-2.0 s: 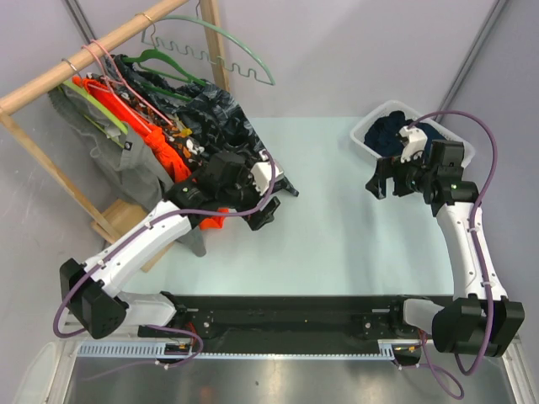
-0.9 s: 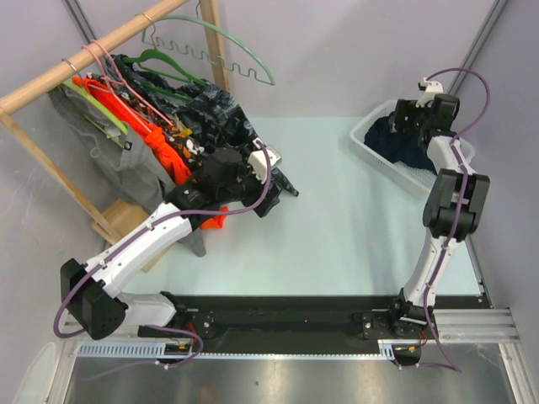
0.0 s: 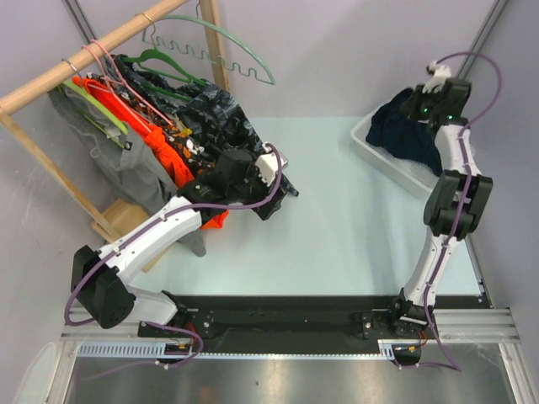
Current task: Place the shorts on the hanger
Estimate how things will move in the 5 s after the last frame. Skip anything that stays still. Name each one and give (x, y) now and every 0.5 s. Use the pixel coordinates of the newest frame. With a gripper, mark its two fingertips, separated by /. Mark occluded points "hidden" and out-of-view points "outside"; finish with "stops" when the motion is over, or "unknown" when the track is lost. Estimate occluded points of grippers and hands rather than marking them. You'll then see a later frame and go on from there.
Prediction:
navy blue shorts: (404, 132) (403, 95) (343, 135) (314, 230) (321, 234) (324, 236) (312, 247) (310, 249) (315, 236) (333, 173) (332, 175)
robot's left gripper: (260, 184)/(279, 206) (258, 176)/(279, 199) (245, 168)/(268, 187) (254, 194)/(265, 221) (320, 182)/(329, 201) (302, 215)/(303, 217) (274, 233)/(277, 250) (295, 213)/(301, 229) (303, 193)/(303, 193) (289, 124)/(289, 124) (282, 145)/(282, 145)
robot's right gripper: (403, 107)/(405, 107) (421, 38)/(423, 37) (339, 75)/(340, 73) (358, 232)/(359, 230) (380, 250)/(382, 244) (385, 241)/(387, 237) (367, 230)/(368, 226) (368, 229)/(369, 225) (373, 211)/(375, 208) (394, 127)/(399, 122) (388, 140)/(392, 135)

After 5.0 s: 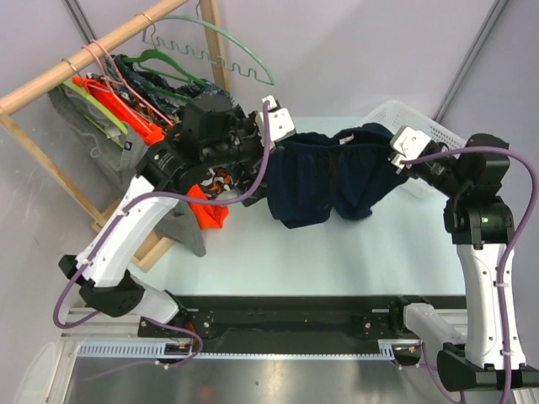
navy blue shorts: (333, 173) (322, 216) (312, 227) stops
robot's left gripper: (282, 145)/(282, 145) (278, 198)/(278, 198) (267, 230)/(269, 239) (269, 194)/(273, 224) (257, 64)/(274, 100) (258, 35)/(255, 62) (246, 31)/(242, 45) (240, 32)/(240, 32) (240, 29)/(240, 29) (240, 24)/(240, 25) (246, 24)/(246, 24)
robot's right gripper: (389, 141)/(393, 136) (356, 191)/(358, 186) (343, 236)/(347, 222) (346, 237)/(356, 209) (347, 224)/(363, 197) (349, 221)/(366, 196) stops

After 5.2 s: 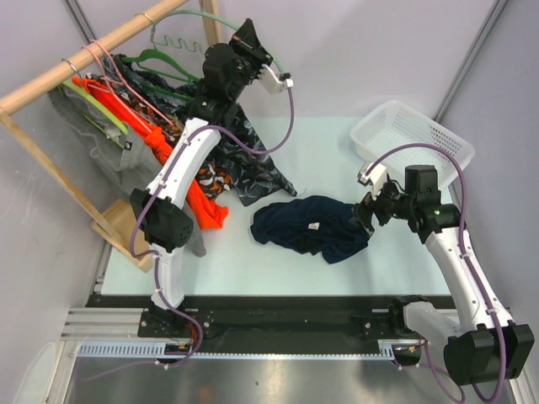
pale green wavy hanger: (219, 44) (240, 56) (264, 94) (281, 119) (285, 134) (288, 138) (290, 140) (307, 139) (322, 156) (314, 202) (308, 235)
robot's left gripper: (251, 24)/(251, 24) (276, 29)/(276, 30) (307, 84)/(306, 84) (318, 114)/(318, 114) (321, 131)/(321, 131) (326, 136)/(326, 136) (328, 139)/(328, 139) (335, 136)/(326, 145) (307, 139)/(298, 162) (250, 130)/(263, 169) (264, 201)/(261, 231)
robot's right gripper: (350, 221)/(367, 197) (352, 219)/(370, 196) (355, 196)/(377, 179) (355, 182)/(374, 163) (340, 176)/(354, 160) (328, 176)/(339, 165) (322, 173)/(330, 166) (331, 174)/(332, 173) (359, 176)/(360, 175) (363, 238)/(363, 237) (361, 262)/(361, 260)

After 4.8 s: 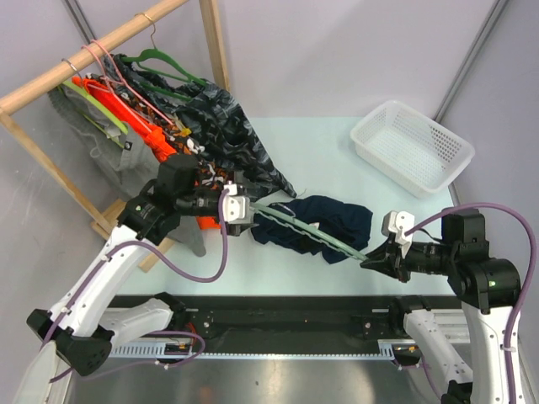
pale green wavy hanger: (308, 230) (308, 241) (313, 238) (321, 234) (330, 223) (353, 232) (346, 225) (343, 221) (341, 218) (342, 219) (334, 220)
robot's left gripper: (260, 189)/(259, 223) (265, 232)/(265, 232) (271, 232)/(271, 234) (283, 224)/(283, 226) (266, 194)/(273, 221) (261, 212)/(262, 234) (265, 225)/(263, 241) (267, 232)/(266, 234) (270, 225)/(269, 227) (276, 219)/(276, 220) (286, 210)/(285, 219)
robot's right gripper: (361, 259)/(362, 258) (358, 258)/(359, 257) (336, 246)/(343, 218) (316, 230)/(318, 212) (322, 219)/(323, 216) (347, 231)/(347, 228) (344, 223)/(344, 220) (341, 220)/(341, 217) (335, 216)/(335, 213) (335, 217)/(335, 214) (327, 218)/(327, 215)

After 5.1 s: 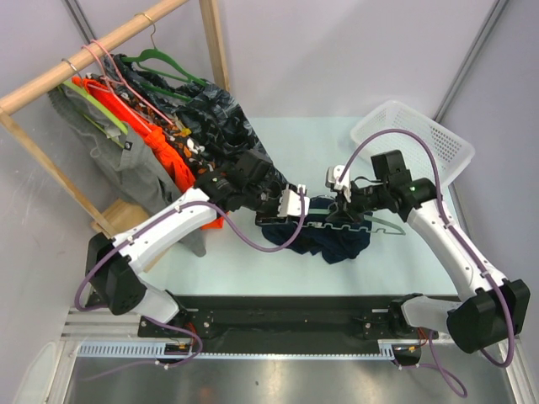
pale green wavy hanger: (332, 221) (334, 217) (322, 202) (322, 198) (326, 190) (330, 184) (324, 187) (317, 197) stops
robot's left gripper: (290, 207)/(288, 222) (295, 213)/(294, 215) (289, 206)/(289, 210) (287, 204)/(288, 207) (284, 200)/(285, 203) (282, 199)/(283, 202) (276, 201)/(277, 204) (267, 201)/(267, 204) (279, 195)/(280, 198) (281, 198)/(281, 201) (286, 190)/(286, 194)
robot's right gripper: (326, 217)/(326, 215) (326, 216)/(327, 210) (342, 221)/(355, 199) (333, 249)/(343, 230) (351, 232)/(360, 223) (370, 218)/(370, 218) (379, 219)/(379, 219) (383, 208)/(383, 208) (389, 196)/(389, 196) (376, 194)/(395, 180) (351, 195)/(362, 175)

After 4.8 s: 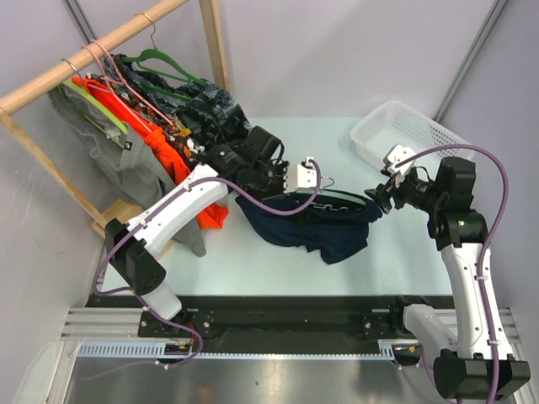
navy blue shorts: (313, 221) (319, 219) (320, 219) (324, 216) (331, 201) (329, 194) (326, 193) (326, 192) (327, 190) (328, 191) (334, 189)
pale green wavy hanger: (312, 198) (322, 196) (324, 197) (328, 194) (341, 177) (341, 173) (339, 176) (342, 175) (344, 174) (343, 174) (347, 168)
robot's left gripper: (282, 194)/(282, 198) (291, 189)/(291, 193) (292, 193)/(291, 197) (289, 176)/(290, 206) (300, 171)/(298, 199) (364, 204)/(355, 213) (382, 198)/(375, 202) (379, 201)/(370, 205) (372, 200)/(361, 205) (379, 201)/(374, 202) (383, 179)/(383, 179)
robot's right gripper: (365, 190)/(380, 172) (328, 201)/(333, 185) (319, 191)/(321, 183) (326, 183)/(326, 182) (338, 157)/(338, 157) (337, 152)/(337, 152) (339, 155)/(339, 155) (344, 155)/(344, 155) (349, 153)/(349, 153) (347, 157)/(348, 157) (349, 145)/(374, 140)

